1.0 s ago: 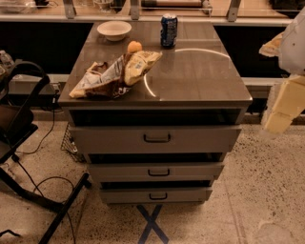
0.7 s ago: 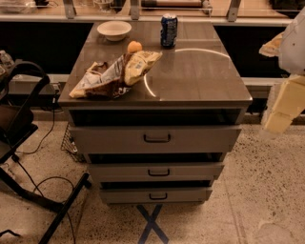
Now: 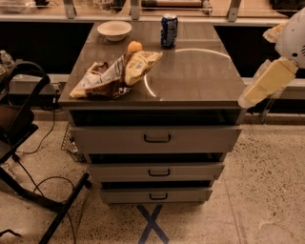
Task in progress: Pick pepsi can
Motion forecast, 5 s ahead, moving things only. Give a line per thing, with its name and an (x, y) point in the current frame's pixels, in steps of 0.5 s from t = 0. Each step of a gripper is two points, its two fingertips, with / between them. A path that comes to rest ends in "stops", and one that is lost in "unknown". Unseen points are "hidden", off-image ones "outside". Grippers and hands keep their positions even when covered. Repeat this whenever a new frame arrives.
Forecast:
robot gripper with yellow fingers: (242, 103)/(246, 90) (235, 90)/(241, 80) (231, 78)/(238, 70) (225, 67)/(234, 59) (217, 57)/(225, 49) (193, 39)/(202, 32) (170, 30)/(179, 25) (160, 29)/(169, 23) (157, 30)/(167, 23) (158, 29)/(167, 22) (155, 28)/(166, 21)

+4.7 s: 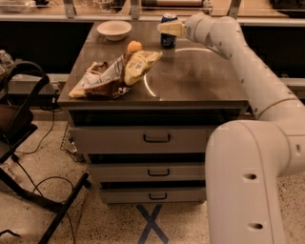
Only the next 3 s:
blue pepsi can: (169, 31) (169, 31) (168, 31) (168, 31) (166, 31) (182, 22) (197, 12)
robot gripper with yellow fingers: (159, 28)/(168, 21) (153, 29)/(165, 22) (154, 30)/(165, 23) (157, 30)/(165, 25) (156, 30)/(165, 25) (171, 20)/(180, 15) (186, 10)/(195, 5)

